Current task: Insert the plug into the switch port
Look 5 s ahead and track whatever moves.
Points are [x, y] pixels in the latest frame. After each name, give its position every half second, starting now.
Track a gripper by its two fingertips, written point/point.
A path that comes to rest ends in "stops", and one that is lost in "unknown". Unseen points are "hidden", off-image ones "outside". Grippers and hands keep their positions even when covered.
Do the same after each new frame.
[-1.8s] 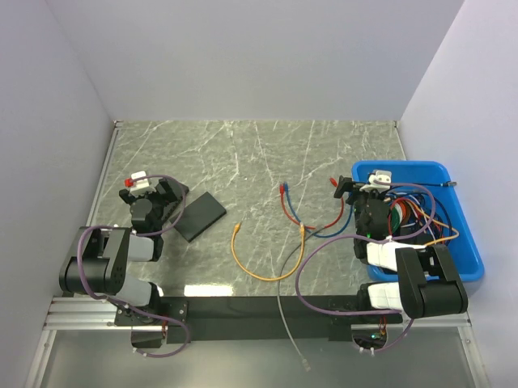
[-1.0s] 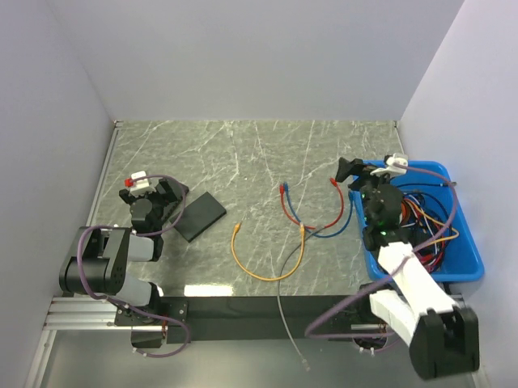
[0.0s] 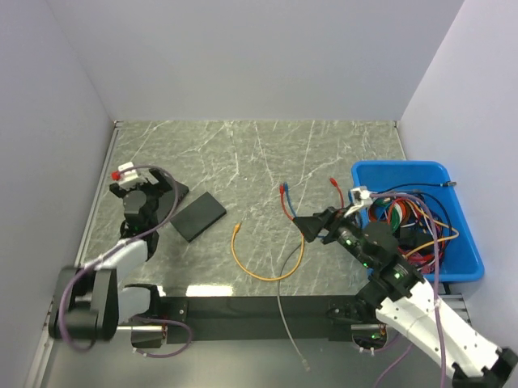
yellow ethernet cable: [268, 259] [268, 259] [268, 259] [268, 259] [269, 257] [276, 256] [275, 257] [253, 252] [244, 245] [243, 241] [235, 238]
robot's left gripper: [134, 179]/[160, 169] [173, 174]/[192, 166] [147, 178]/[176, 170] [146, 200]/[175, 192] [146, 200]/[175, 192] [146, 200]/[175, 192] [159, 189]/[187, 185] [204, 198]/[215, 202] [209, 201]/[216, 207] [212, 203]/[219, 209] [213, 202]/[220, 209]
robot's right gripper: [293, 218]/[311, 215] [255, 227]/[280, 222] [228, 229]/[248, 225] [225, 239]/[237, 236] [228, 240]/[232, 239] [239, 245]/[239, 245] [240, 254]/[240, 254] [225, 250]/[225, 250] [235, 247]/[235, 247] [229, 243]/[229, 243] [221, 238]/[221, 238]

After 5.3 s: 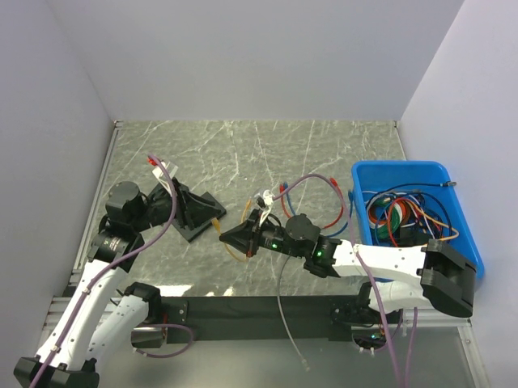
yellow ethernet cable: [236, 237] [236, 235] [236, 234] [237, 230] [236, 228] [237, 228] [235, 229] [229, 228] [228, 227] [228, 226] [238, 219]
robot's left gripper: [214, 203]/[220, 209] [214, 204]/[219, 209] [215, 204]/[218, 207] [212, 201]/[219, 207] [210, 202]/[218, 207] [211, 204]/[216, 207] [212, 204]/[212, 204] [212, 203]/[212, 203] [211, 203]/[211, 203] [211, 202]/[211, 202] [197, 196]/[214, 202]
robot's right gripper: [220, 236]/[220, 236] [221, 233]/[221, 233] [218, 231]/[218, 231] [219, 228]/[219, 228] [219, 224]/[219, 224] [213, 224]/[213, 224] [211, 223]/[212, 223] [213, 213]/[219, 209] [211, 214]/[216, 210] [208, 213]/[210, 212] [222, 213]/[224, 212]

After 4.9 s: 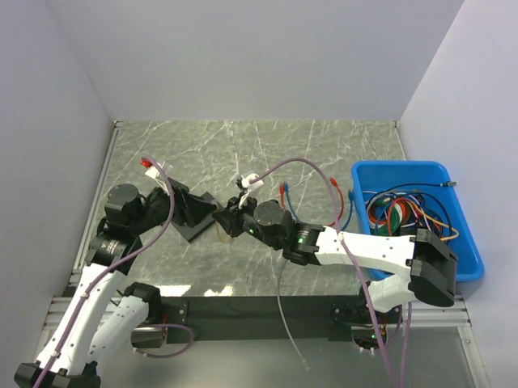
yellow ethernet cable: [231, 222] [260, 205] [249, 225] [247, 232] stops
black network switch: [198, 217] [198, 217] [198, 217] [198, 217] [202, 216] [206, 216] stops
robot's left gripper: [202, 198]/[215, 204] [181, 204]/[204, 199] [166, 212]/[187, 203] [172, 217]/[191, 208] [162, 216]/[181, 206] [179, 220]/[197, 213] [178, 220]/[197, 213] [179, 195]/[197, 188] [185, 210]/[203, 204] stops
robot's right gripper: [214, 213]/[216, 212] [236, 212]/[238, 211] [218, 244]/[220, 243] [214, 250]/[215, 249] [211, 247]/[212, 246] [211, 247]/[212, 246] [215, 245]/[216, 244] [218, 243]/[219, 242] [218, 244]/[220, 243] [213, 245]/[215, 244] [212, 246]/[214, 245]

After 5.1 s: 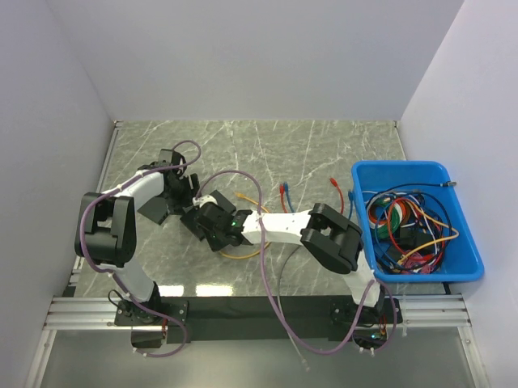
yellow ethernet cable: [247, 231] [247, 231] [246, 231] [248, 229] [251, 225] [252, 221] stops
black network switch: [209, 216] [209, 216] [210, 215] [212, 213] [214, 209] [214, 205] stops
robot's left gripper: [186, 213]/[204, 207] [186, 213]/[204, 207] [189, 211]/[207, 206] [193, 209]/[211, 204] [196, 206]/[214, 202] [196, 198]/[214, 194] [194, 196]/[212, 192] [188, 206]/[207, 201] [179, 208]/[200, 201] [156, 175]/[183, 165] [159, 170]/[183, 162]
robot's right gripper: [212, 245]/[213, 245] [211, 244]/[213, 243] [211, 242]/[213, 242] [214, 238]/[216, 238] [217, 233]/[218, 233] [214, 225]/[216, 225] [213, 224]/[215, 224] [211, 227]/[226, 223] [224, 226]/[240, 221] [280, 209]/[296, 211] [288, 200]/[299, 202]

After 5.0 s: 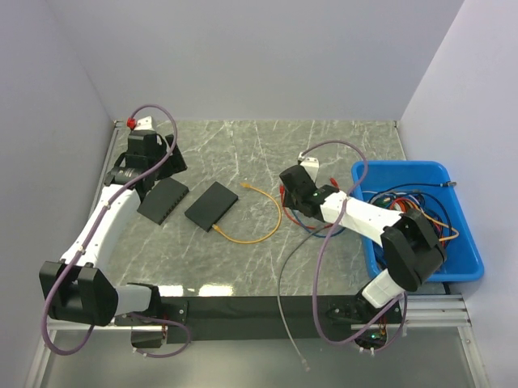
grey ethernet cable: [288, 293] [288, 293] [290, 294] [297, 298] [304, 298] [296, 290] [284, 278] [274, 267] [269, 261] [267, 258] [265, 255]
robot's left gripper: [158, 169]/[182, 161] [160, 170]/[183, 162] [160, 170]/[183, 162] [161, 171]/[183, 164] [161, 171]/[183, 164] [184, 169]/[202, 165] [218, 173]/[228, 174] [227, 176]/[235, 179] [229, 178]/[236, 181] stops
robot's right gripper: [289, 200]/[299, 201] [296, 220]/[310, 223] [302, 234]/[316, 237] [304, 234]/[308, 235] [297, 238]/[297, 238] [262, 228]/[262, 228] [244, 222]/[244, 222] [236, 213]/[236, 213] [232, 206]/[232, 206] [231, 203]/[231, 203] [231, 199]/[231, 199]

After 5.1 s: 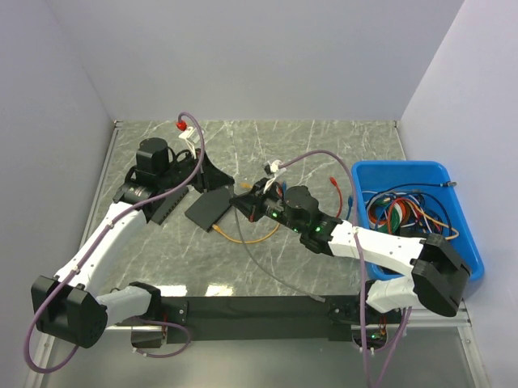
grey ethernet cable: [265, 255] [263, 253] [262, 252] [261, 251] [261, 251] [261, 251] [266, 255] [277, 263] stops
robot's left gripper: [233, 179]/[233, 180] [232, 180]/[232, 180] [229, 178]/[229, 178] [228, 180]/[228, 180] [227, 179]/[227, 179] [227, 180]/[227, 180] [226, 179]/[229, 179] [199, 184]/[207, 182] [192, 187]/[200, 185] [190, 193]/[198, 191] [193, 196]/[199, 195]
robot's right gripper: [231, 199]/[231, 199] [225, 197]/[233, 193] [233, 191]/[242, 188] [225, 187]/[232, 184] [223, 191]/[228, 189] [224, 191]/[226, 191] [227, 192]/[229, 191] [239, 204]/[241, 204] [238, 220]/[239, 219] [232, 223]/[233, 222] [227, 225]/[228, 224]

